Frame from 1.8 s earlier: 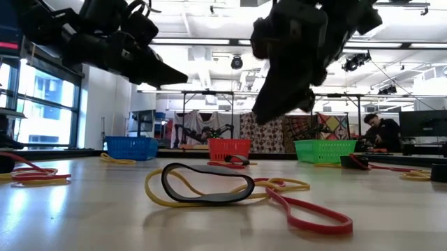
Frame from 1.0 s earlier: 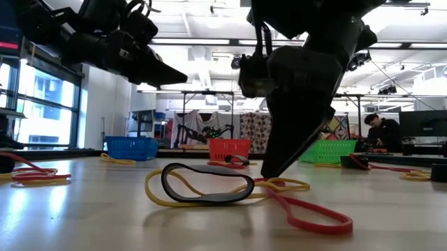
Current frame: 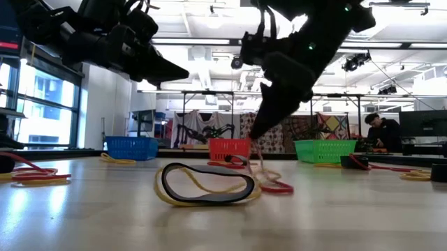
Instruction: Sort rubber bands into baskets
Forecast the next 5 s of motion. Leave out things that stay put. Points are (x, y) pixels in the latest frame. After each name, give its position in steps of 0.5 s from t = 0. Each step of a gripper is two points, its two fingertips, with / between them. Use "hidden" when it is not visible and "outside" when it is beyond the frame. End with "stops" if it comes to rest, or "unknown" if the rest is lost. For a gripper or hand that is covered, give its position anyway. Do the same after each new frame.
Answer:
red rubber band: (264, 171) (238, 144) (214, 120) (205, 121) (204, 121) (202, 119) (183, 106) (160, 106) (150, 117) (141, 127) (140, 132)
robot's left gripper: (188, 75)/(188, 75) (186, 77)/(185, 76) (191, 92)/(189, 86) (216, 96)/(215, 92) (214, 98)/(214, 97) (212, 99)/(212, 99) (191, 83)/(191, 83) (158, 93)/(158, 93) (148, 105)/(148, 105) (148, 109)/(148, 109) (145, 111)/(145, 111)
robot's right gripper: (252, 135)/(252, 135) (228, 105)/(228, 105) (212, 84)/(212, 84) (208, 81)/(208, 81) (208, 81)/(208, 81) (213, 81)/(213, 80) (222, 82)/(227, 76) (232, 90)/(232, 90) (235, 93)/(235, 93) (236, 95)/(236, 95) (236, 97)/(236, 97)

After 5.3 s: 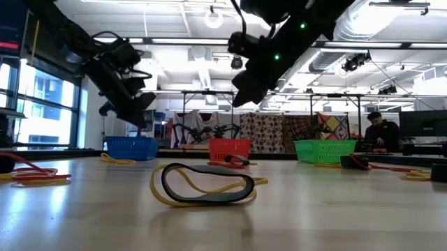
robot's left gripper: (146, 127)/(146, 127) (141, 136)/(141, 136) (134, 129)/(134, 129) (137, 143)/(137, 143) (136, 151)/(136, 151) (140, 149)/(141, 150) (143, 134)/(144, 135) (168, 107)/(168, 107) (180, 92)/(180, 92) (183, 89)/(183, 89) (183, 88)/(183, 88)
robot's right gripper: (235, 106)/(235, 106) (243, 115)/(243, 115) (241, 117)/(241, 117) (239, 116)/(239, 116) (239, 116)/(239, 116) (239, 116)/(239, 116) (238, 116)/(238, 116) (239, 122)/(239, 122) (283, 123)/(283, 123) (406, 112)/(405, 113) outside

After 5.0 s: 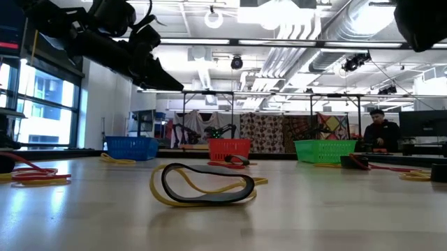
wide black rubber band: hidden hidden hidden hidden (400, 132) (290, 123) (269, 129) (249, 135) (228, 142) (228, 146) hidden
robot's left gripper: (183, 88)/(183, 88) (182, 79)/(181, 79) (182, 79)/(182, 79) (182, 79)/(182, 79) (182, 79)/(182, 79) (181, 81)/(181, 81) (178, 87)/(178, 87) (178, 88)/(178, 87) (174, 94)/(174, 94) (174, 95)/(174, 95) (172, 100)/(172, 100)
robot's right gripper: outside outside outside outside outside (283, 112)/(283, 112) (239, 102)/(239, 102) (237, 123)/(237, 123) (231, 135)/(231, 135) (229, 135)/(233, 136) (233, 131)/(233, 131)

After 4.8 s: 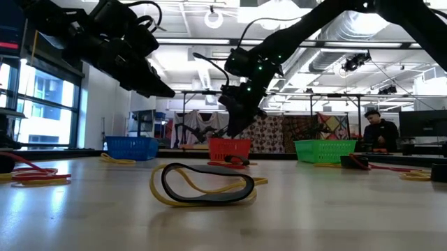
yellow rubber band: (117, 160) (117, 160) (117, 160) (117, 160) (117, 160) (120, 160) (135, 154) (170, 142) (185, 130) (192, 128) (199, 133)
robot's left gripper: (174, 95)/(174, 95) (163, 114)/(163, 114) (147, 130)/(147, 130) (130, 140)/(130, 141) (120, 158)/(116, 164) (118, 163)/(118, 164) (145, 151)/(145, 151) (181, 120)/(181, 120) (194, 99)/(194, 99) (200, 100)/(200, 100) (209, 100)/(209, 99)
robot's right gripper: (229, 135)/(232, 136) (229, 117)/(229, 117) (236, 110)/(236, 110) (240, 102)/(240, 102) (240, 102)/(240, 102) (240, 102)/(240, 102) (238, 100)/(238, 100) (238, 111)/(238, 111) (217, 108)/(221, 107) (204, 100)/(209, 98) (210, 110)/(210, 110)

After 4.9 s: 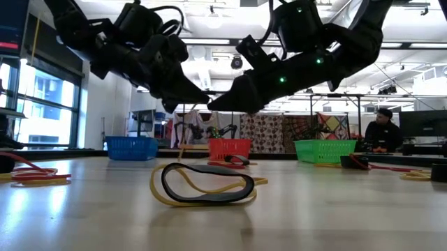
yellow rubber band: (197, 131) (208, 139) (231, 123) (273, 103) (302, 114) (322, 129) (321, 129) (325, 129) (330, 134) (321, 140) hidden
robot's left gripper: (208, 101)/(208, 101) (208, 105)/(207, 103) (205, 92)/(204, 89) (204, 91)/(202, 88) (207, 80)/(206, 76) (207, 79)/(206, 76) stops
robot's right gripper: (209, 108)/(209, 108) (215, 114)/(216, 114) (234, 95)/(234, 95) (272, 73)/(272, 73) (310, 101)/(310, 101) (321, 122)/(321, 122) (322, 122)/(322, 122) (324, 117)/(324, 117) (333, 123)/(333, 123) (320, 136)/(320, 136) (315, 150)/(315, 150)

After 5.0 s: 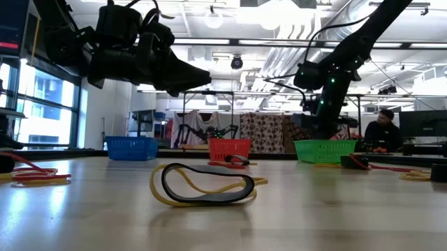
red rubber band: hidden hidden hidden hidden hidden hidden hidden hidden (444, 138) (418, 117) (356, 99)
robot's left gripper: (211, 80)/(209, 76) (210, 81)/(209, 77) (210, 86)/(208, 82) (209, 90)/(207, 86) (208, 90)/(207, 87) (208, 91)/(207, 88) (208, 91)/(206, 88) (208, 93)/(206, 89) (208, 92)/(206, 89) (208, 93)/(206, 90) (207, 96)/(205, 92)
robot's right gripper: (315, 150)/(315, 150) (311, 149)/(317, 148) (302, 128)/(306, 127) (313, 113)/(313, 113) (416, 141)/(416, 141) outside outside outside outside (403, 89)/(403, 89) (350, 65)/(350, 65)

